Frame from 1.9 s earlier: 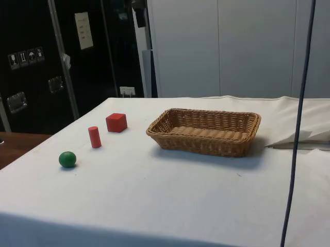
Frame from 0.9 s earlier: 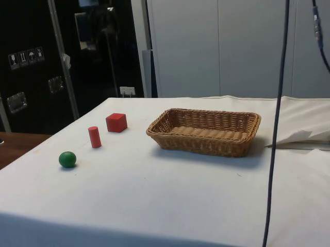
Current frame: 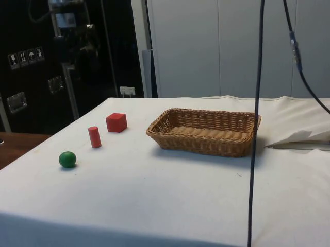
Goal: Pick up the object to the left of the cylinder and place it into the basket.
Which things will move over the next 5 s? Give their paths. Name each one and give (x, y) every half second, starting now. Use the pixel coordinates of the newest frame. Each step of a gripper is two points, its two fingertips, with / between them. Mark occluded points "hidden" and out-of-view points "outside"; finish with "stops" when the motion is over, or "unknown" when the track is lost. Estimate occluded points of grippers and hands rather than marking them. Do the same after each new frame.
black robot gripper: (78, 78)/(95, 68) (71, 84)/(89, 74) (59, 95)/(78, 84) (53, 110)/(74, 97) (52, 129)/(73, 114) (53, 143)/(74, 128) (53, 156)/(74, 140) (54, 167)/(75, 150) (59, 167)/(78, 152) (63, 165)/(75, 156) (63, 161)/(75, 152)

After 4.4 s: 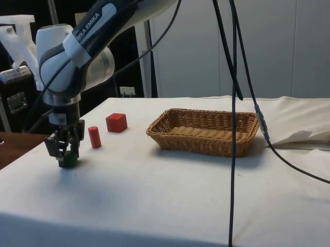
green ball: (69, 159) (69, 155) (70, 151) (69, 144) (65, 130) (62, 118) (62, 104) (67, 92) (78, 85) (95, 83) (113, 83)
black robot gripper: (63, 166)/(75, 156) (63, 162)/(75, 152) (64, 158)/(75, 148) (63, 152)/(74, 142) (58, 138)/(71, 128) (54, 126)/(68, 117) (54, 111)/(68, 103) (59, 98)/(73, 91) (72, 91)/(83, 84) (89, 89)/(99, 83) (108, 89)/(116, 82)

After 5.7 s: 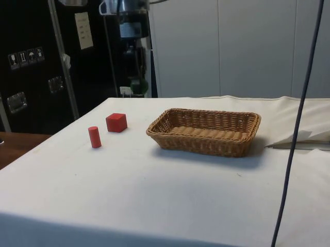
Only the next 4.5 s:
green ball: (139, 86) (161, 90) (179, 94) (188, 96) (190, 100) (192, 111) (196, 122) (199, 127) (202, 125) (203, 124)
black robot gripper: (137, 93)/(141, 86) (160, 97)/(161, 90) (178, 101)/(178, 94) (189, 102)/(188, 96) (191, 107)/(190, 100) (193, 119)/(192, 111) (197, 130)/(196, 122) (200, 138)/(197, 126) (197, 136)/(194, 119) (190, 122)/(189, 108)

